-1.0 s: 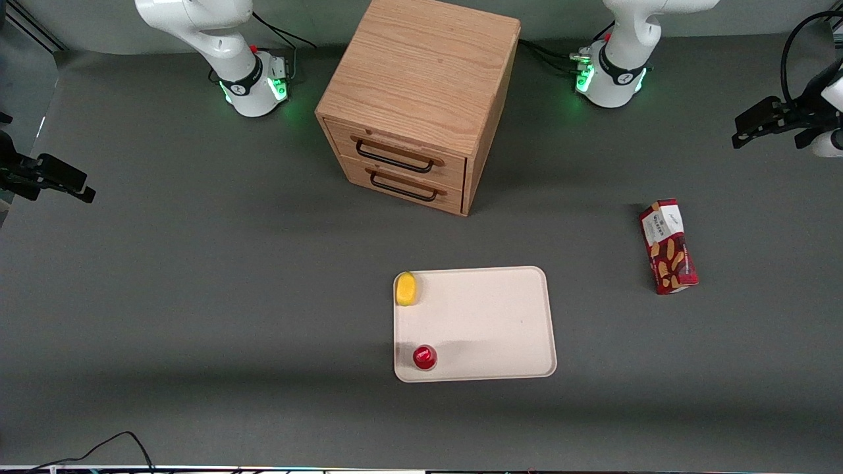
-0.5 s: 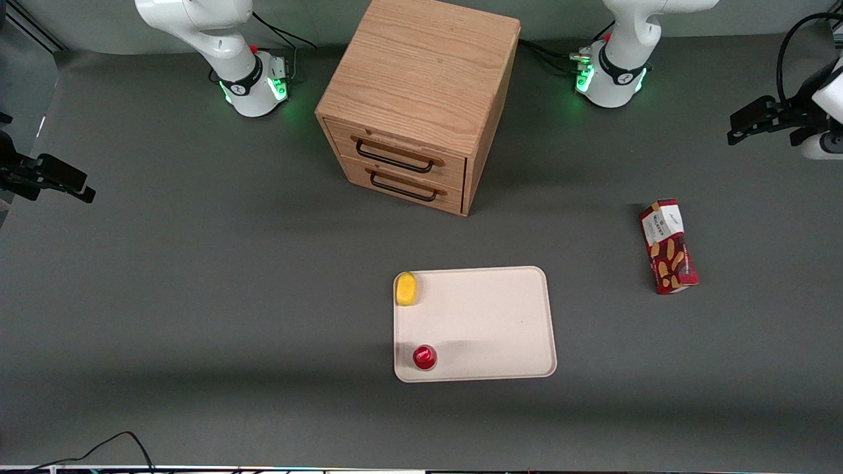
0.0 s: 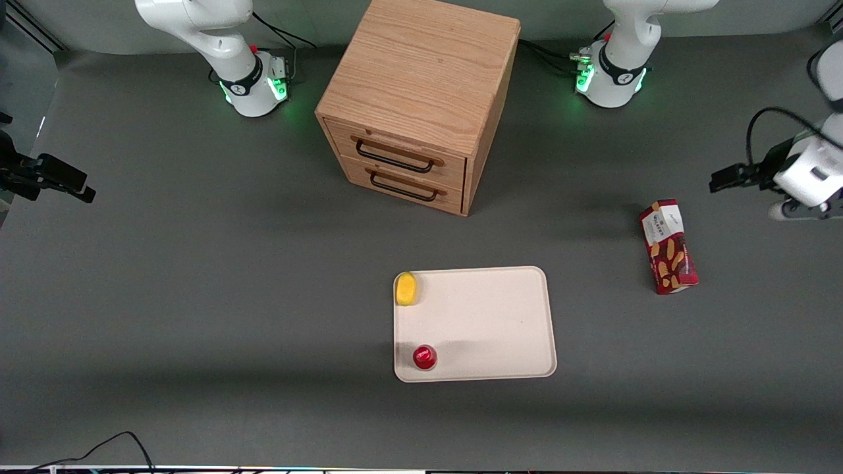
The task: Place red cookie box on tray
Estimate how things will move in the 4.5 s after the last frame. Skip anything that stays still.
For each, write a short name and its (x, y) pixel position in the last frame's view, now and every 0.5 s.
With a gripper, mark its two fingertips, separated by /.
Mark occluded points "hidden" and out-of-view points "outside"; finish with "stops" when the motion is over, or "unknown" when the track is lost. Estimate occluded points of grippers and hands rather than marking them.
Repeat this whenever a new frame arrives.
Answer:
red cookie box: (669, 246) (669, 246) (669, 246) (662, 247) (652, 240) (572, 276) (525, 302) (509, 311) stops
gripper: (712, 188)/(758, 186) (673, 237)/(711, 236) (657, 251)/(690, 249) (659, 253)/(665, 253) (651, 246)/(655, 245) (571, 277)/(575, 274) (519, 316)/(522, 314) (507, 317)/(511, 316) (505, 319)/(526, 309) (524, 281)/(565, 266)

